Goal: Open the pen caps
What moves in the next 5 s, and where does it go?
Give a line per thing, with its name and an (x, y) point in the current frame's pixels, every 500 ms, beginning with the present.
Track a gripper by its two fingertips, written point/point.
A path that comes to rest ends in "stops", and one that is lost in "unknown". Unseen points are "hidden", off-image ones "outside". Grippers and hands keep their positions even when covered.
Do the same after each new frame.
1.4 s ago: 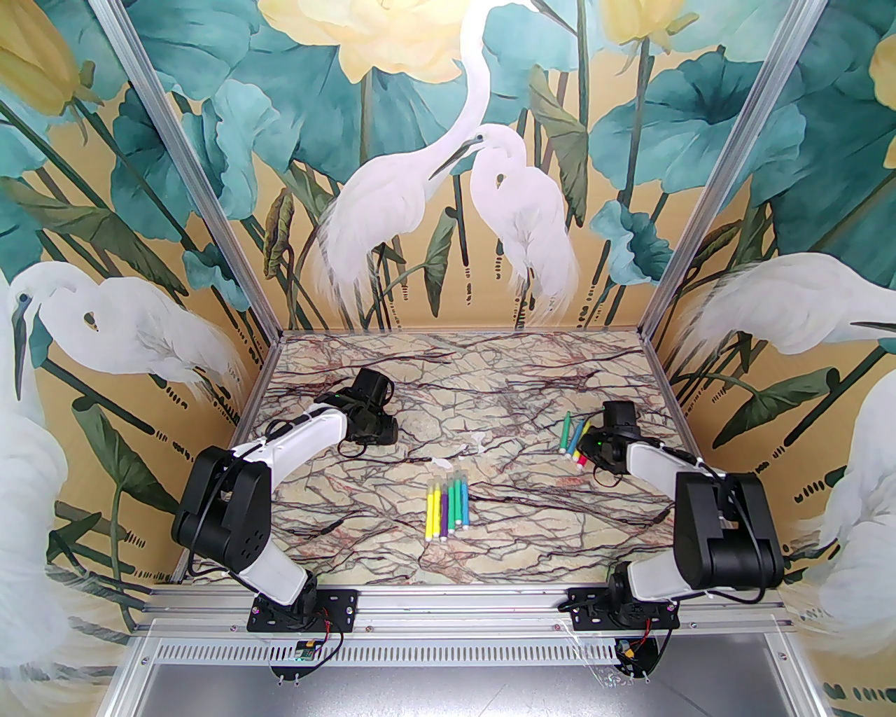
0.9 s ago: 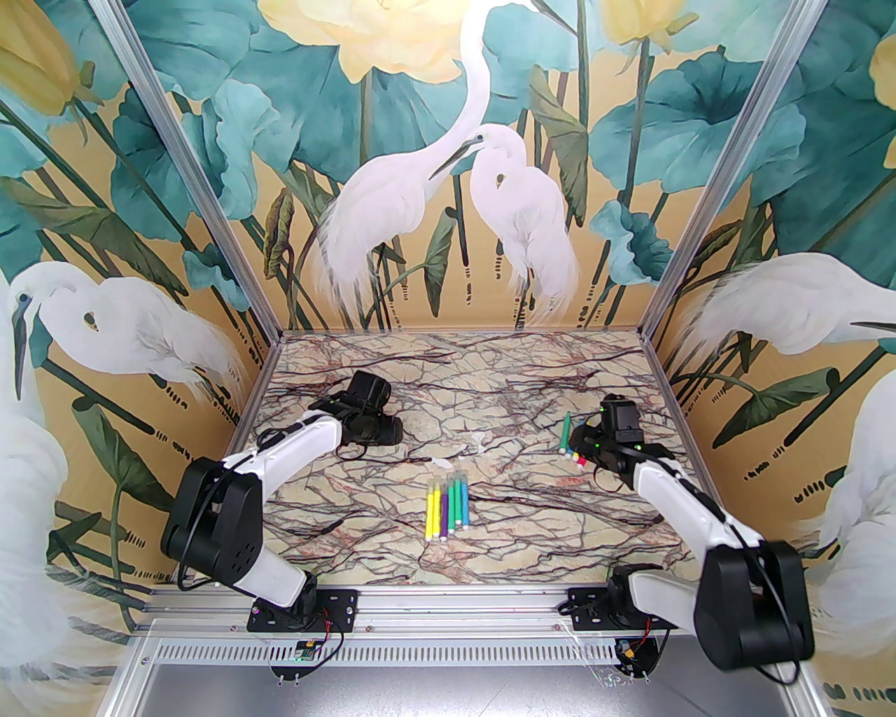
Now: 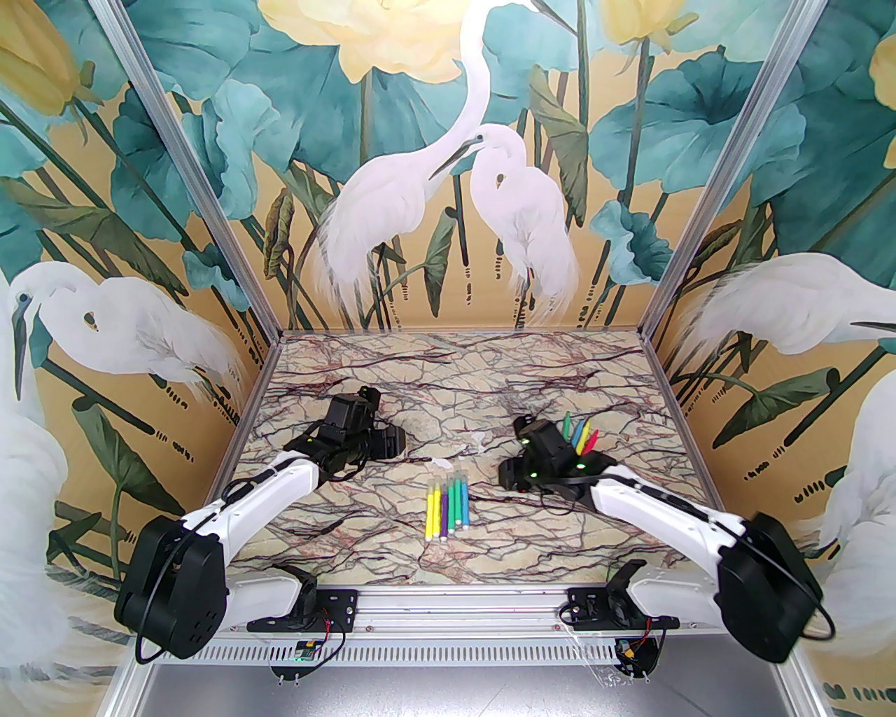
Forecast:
blue pen: (465, 500) (465, 500) (465, 500) (466, 500) (470, 499) (474, 499) (475, 498) (475, 490) (470, 479) (462, 472) (454, 473)
clear pen cap: (463, 475) hidden hidden hidden hidden hidden hidden (461, 461) (456, 455) (449, 447) (441, 448)
left gripper: (405, 447)/(405, 436) (405, 447)/(405, 436) (405, 448)/(405, 437) (404, 448)/(404, 437) (404, 448)/(404, 437) (403, 448)/(403, 437) (404, 448)/(404, 437) (410, 448)/(410, 436) (425, 449)/(425, 435) (439, 450)/(439, 434) (442, 451)/(442, 435)
right gripper: (501, 482)/(511, 475) (486, 493)/(496, 487) (471, 503)/(482, 499) (463, 509)/(474, 506) (467, 507)/(478, 504) (470, 505)/(481, 501) (473, 503)/(482, 500) (473, 496)/(480, 493) (468, 487)/(475, 484) (460, 480)/(467, 478) (452, 480)/(459, 477)

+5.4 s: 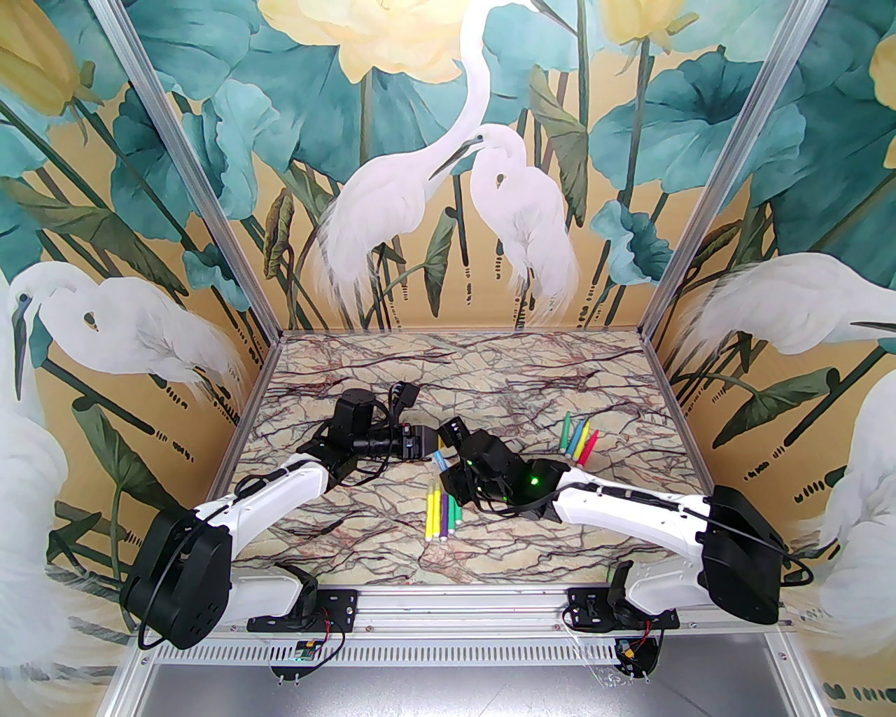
blue pen: (448, 472) (448, 470) (448, 467) (448, 466) (447, 466) (449, 471) (464, 487) (485, 471) (521, 459) (558, 447) (577, 445)
clear pen cap: (434, 450) (435, 447) (436, 444) (437, 443) (435, 443) (430, 436) (422, 415) (414, 417) hidden hidden hidden
left gripper: (441, 450)/(441, 434) (441, 447)/(441, 432) (441, 445)/(441, 429) (441, 441)/(441, 432) (440, 437)/(440, 433) (435, 431)/(435, 427) (424, 413)/(424, 408) (414, 417)/(414, 413) (407, 423)/(407, 419) (400, 429)/(400, 425) (398, 434)/(398, 430)
right gripper: (447, 479)/(454, 475) (447, 477)/(454, 473) (447, 475)/(454, 471) (448, 475)/(455, 470) (447, 475)/(454, 470) (449, 479)/(456, 475) (464, 495)/(471, 491) (483, 479)/(490, 477) (518, 467)/(525, 467) (553, 455)/(560, 456) (572, 452)/(579, 454)

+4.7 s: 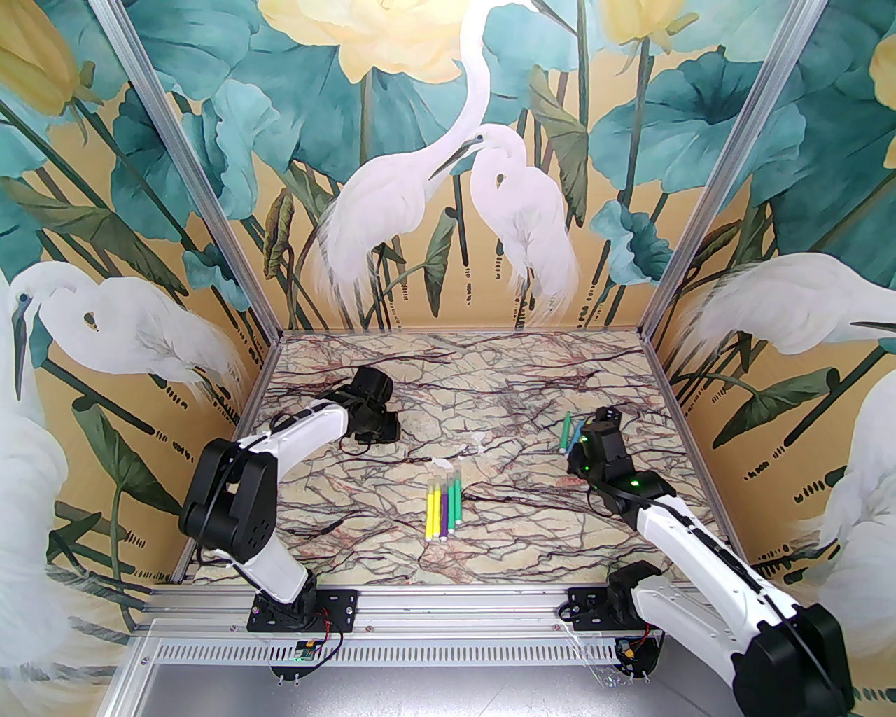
blue pen: (573, 443) (581, 447) (589, 452) (595, 455) (595, 455) (595, 455) (595, 455) (595, 455) (595, 455) hidden (595, 455)
left gripper: (398, 431)/(398, 427) (398, 435)/(398, 431) (399, 439)/(399, 435) (399, 442)/(399, 438) (398, 442)/(398, 437) (398, 441)/(398, 435) (400, 440)/(400, 433) (405, 439)/(405, 430) (409, 443)/(409, 431) (409, 448)/(409, 437) (408, 450)/(408, 439)
right gripper: (567, 450)/(574, 452) (575, 453)/(582, 456) (583, 457)/(590, 459) (589, 459)/(596, 462) (589, 459)/(596, 462) (589, 458)/(596, 461) (589, 458)/(597, 461) (587, 458)/(597, 462) (582, 452)/(594, 457) (542, 450)/(553, 450) (493, 469)/(504, 464)

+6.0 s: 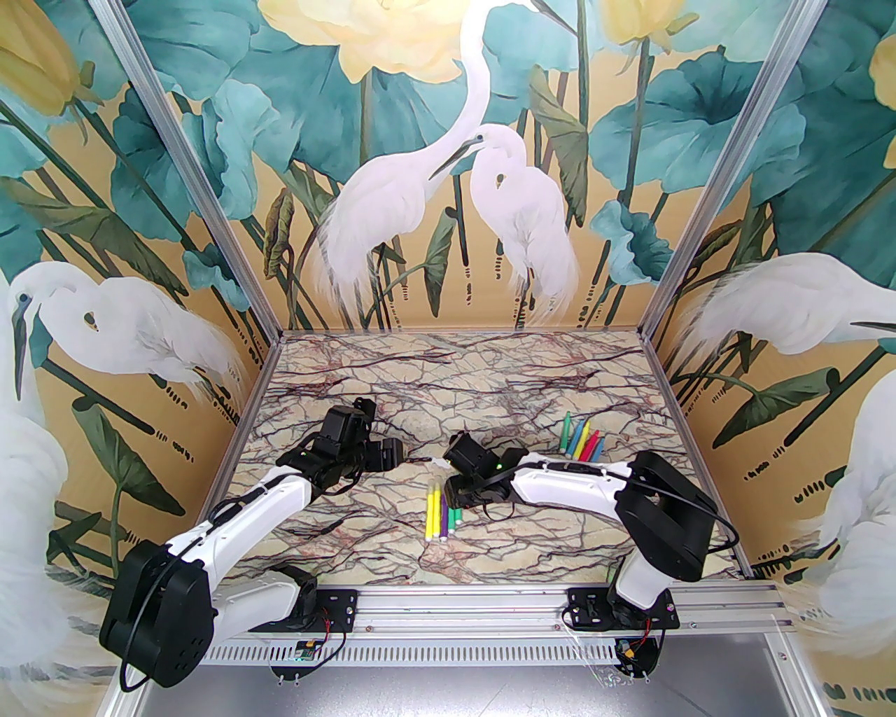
green pen: (458, 501) (458, 501) (459, 501) (461, 500) (462, 499) (463, 499) (463, 499) (463, 499) (467, 495) (472, 486) (471, 477)
left gripper: (405, 457)/(405, 445) (405, 457)/(405, 445) (405, 457)/(405, 445) (405, 457)/(405, 445) (405, 457)/(405, 445) (405, 457)/(405, 445) (405, 457)/(405, 445) (405, 457)/(405, 445) (407, 456)/(407, 444) (417, 454)/(417, 441) (434, 451)/(434, 436)
right gripper: (451, 500)/(462, 497) (452, 506)/(463, 503) (453, 506)/(465, 504) (456, 506)/(467, 503) (458, 506)/(469, 502) (459, 505)/(470, 501) (459, 504)/(470, 499) (459, 503)/(468, 499) (465, 500)/(472, 497) (470, 492)/(477, 490) (469, 484)/(476, 481)

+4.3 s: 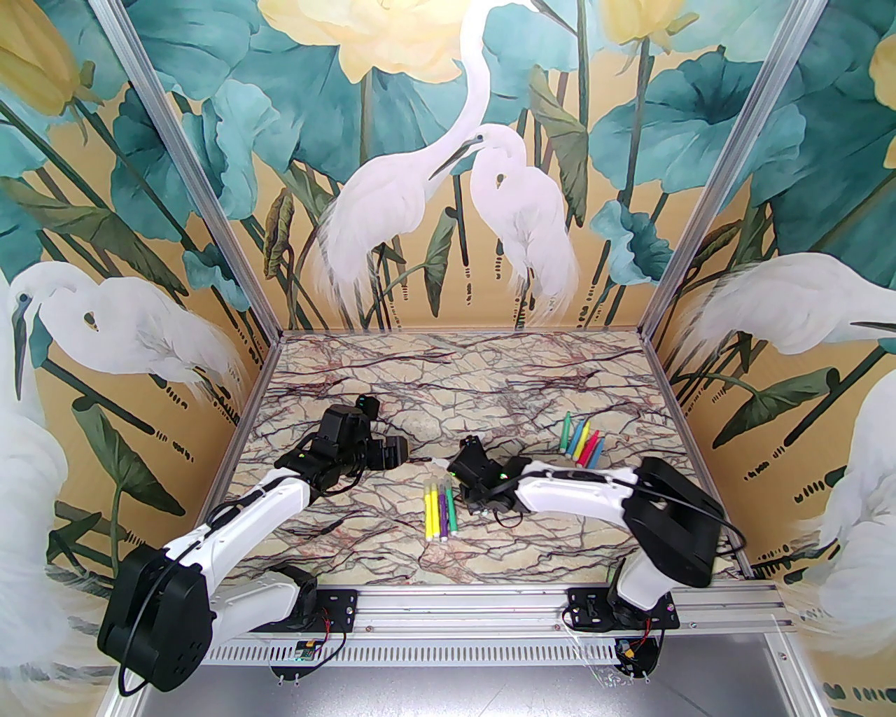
green pen: (472, 490) (473, 481) (466, 471) (459, 470) (456, 472) (456, 472) (455, 470) (457, 468) (461, 472) (465, 476) (472, 478)
clear pen cap: hidden (463, 454) (457, 445) (449, 444) (445, 447) (447, 445) (448, 444) (448, 442) (451, 445) (453, 446) (447, 440)
left gripper: (410, 455)/(410, 443) (428, 452)/(428, 438) (444, 450)/(444, 435) (452, 448)/(452, 432) (452, 447)/(452, 431) (454, 445)/(454, 431) (454, 443)/(454, 433) (454, 439)/(454, 432) (457, 441)/(457, 435) (459, 443)/(459, 437) (451, 438)/(451, 432)
right gripper: (470, 496)/(477, 493) (470, 488)/(477, 485) (464, 479)/(471, 477) (457, 478)/(464, 475) (455, 479)/(462, 476) (455, 479)/(462, 476) (452, 478)/(459, 475) (454, 477)/(461, 474) (459, 480)/(466, 477) (464, 484)/(471, 480) (471, 486)/(478, 481)

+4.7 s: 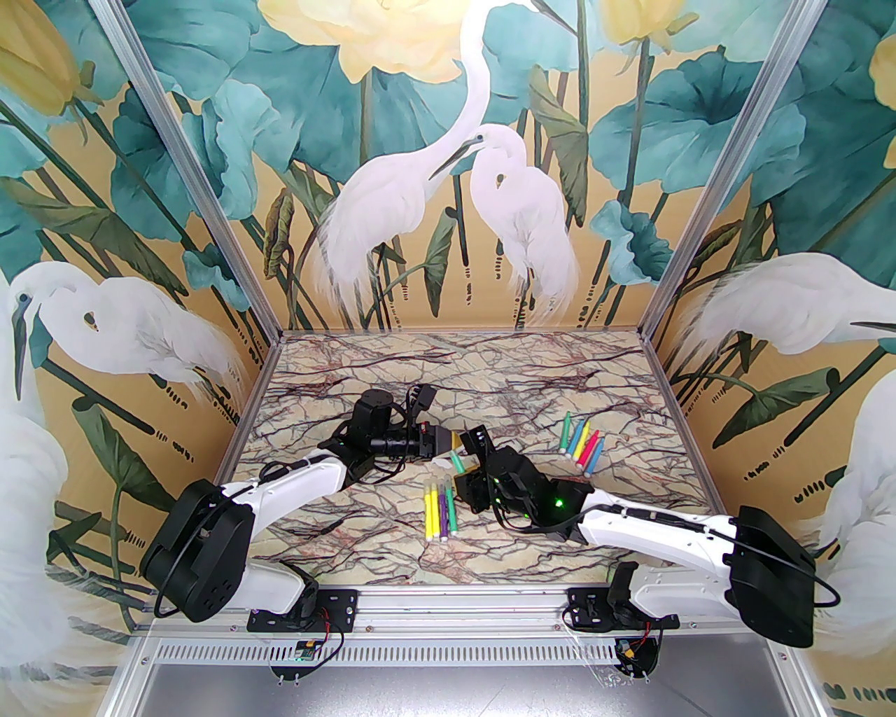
green pen: (466, 478) (476, 478) (486, 479) (507, 471) (543, 452) (563, 444) hidden hidden hidden hidden hidden
clear pen cap: (454, 445) (442, 437) (431, 428) (421, 427) (416, 433) hidden hidden hidden hidden hidden hidden
left gripper: (459, 443)/(459, 437) (446, 434)/(446, 429) (433, 426)/(433, 421) (422, 425)/(422, 420) (415, 434)/(415, 429) (412, 438)/(412, 434) (411, 442)/(411, 438) stops
right gripper: (465, 485)/(472, 480) (475, 486)/(482, 482) (484, 488)/(491, 484) (505, 480)/(512, 477) (540, 463)/(547, 462) (562, 457)/(569, 458) (573, 461)/(580, 463) (584, 465)/(591, 468) (590, 470)/(597, 472) stops

